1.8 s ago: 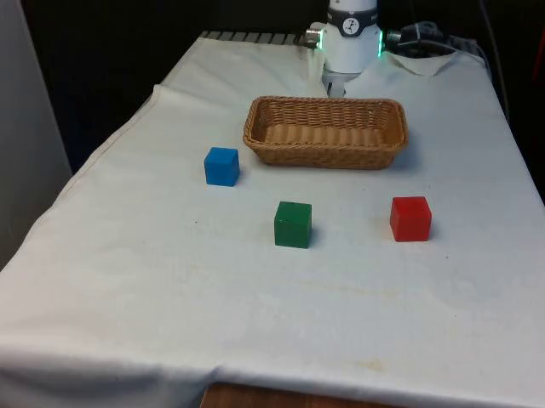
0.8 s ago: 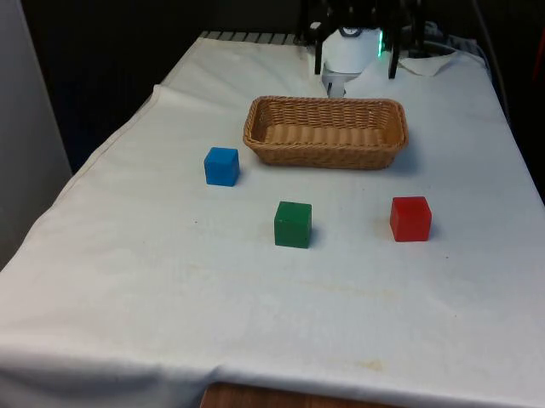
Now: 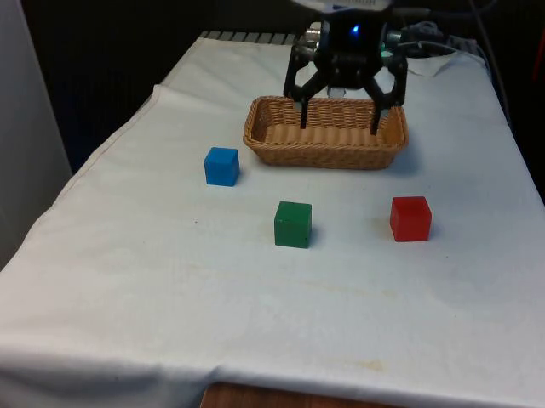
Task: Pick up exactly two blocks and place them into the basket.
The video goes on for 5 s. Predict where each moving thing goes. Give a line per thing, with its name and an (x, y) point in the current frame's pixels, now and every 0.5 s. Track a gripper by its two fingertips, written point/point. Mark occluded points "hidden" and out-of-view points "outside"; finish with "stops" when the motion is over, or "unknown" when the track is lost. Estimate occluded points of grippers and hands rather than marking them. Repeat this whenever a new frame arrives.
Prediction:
green cube: (293, 224) (293, 224) (293, 224) (293, 224) (295, 224) (295, 224) (300, 199) (306, 171) (311, 139) (305, 116) (292, 104)
black two-finger gripper: (303, 128)/(373, 134) (282, 161)/(350, 165) (272, 193)/(338, 197) (266, 220)/(327, 224) (273, 226)/(320, 229) (277, 229)/(315, 232) (281, 203)/(320, 205) (287, 174)/(327, 176) (291, 142)/(332, 144) (286, 118)/(325, 120) (273, 106)/(311, 108)

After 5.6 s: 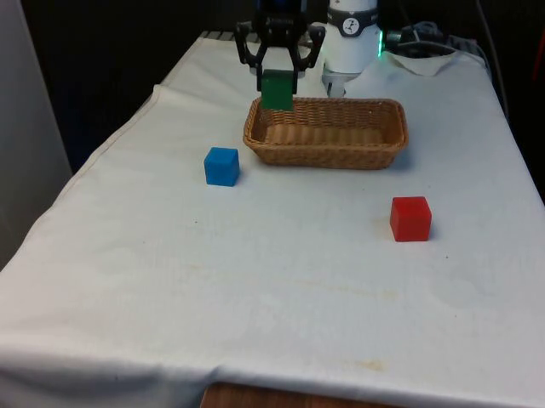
green cube: (277, 89) (276, 88) (295, 107) (298, 123) (297, 127) (296, 129) stops
black two-finger gripper: (259, 91)/(295, 94) (259, 89)/(293, 92) (278, 108)/(311, 111) (281, 117)/(315, 121) (287, 111)/(328, 115) (294, 102)/(343, 107) (301, 93)/(358, 98) (312, 105)/(373, 111) (332, 122)/(398, 127) (365, 141)/(433, 145) (378, 163)/(445, 167)

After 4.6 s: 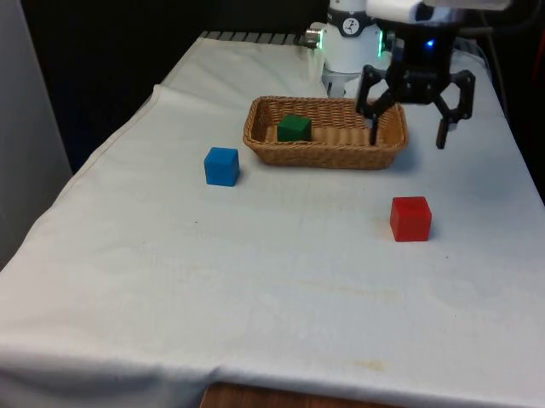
red cube: (410, 218) (410, 218) (410, 218) (410, 218) (412, 219) (420, 219) (423, 190) (423, 153) (407, 121) (389, 100) (378, 94)
black two-finger gripper: (372, 145)/(440, 149) (380, 168)/(446, 172) (388, 191)/(452, 194) (393, 213)/(455, 216) (388, 227)/(445, 229) (397, 233)/(437, 233) (399, 204)/(440, 206) (399, 167)/(441, 169) (384, 136)/(423, 138) (367, 114)/(405, 116) (358, 109)/(394, 110)

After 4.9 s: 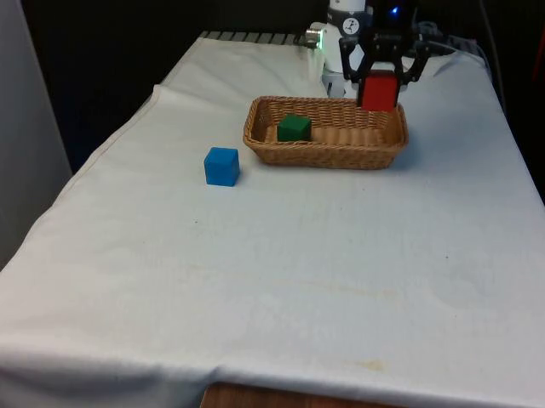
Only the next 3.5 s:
red cube: (379, 91) (373, 105) (364, 123) (363, 127) stops
black two-finger gripper: (359, 106)/(395, 107) (355, 118)/(389, 120) (347, 133)/(380, 134) (340, 138)/(384, 140) (336, 133)/(387, 135) (336, 115)/(389, 116) (340, 101)/(396, 104) (342, 90)/(401, 93)

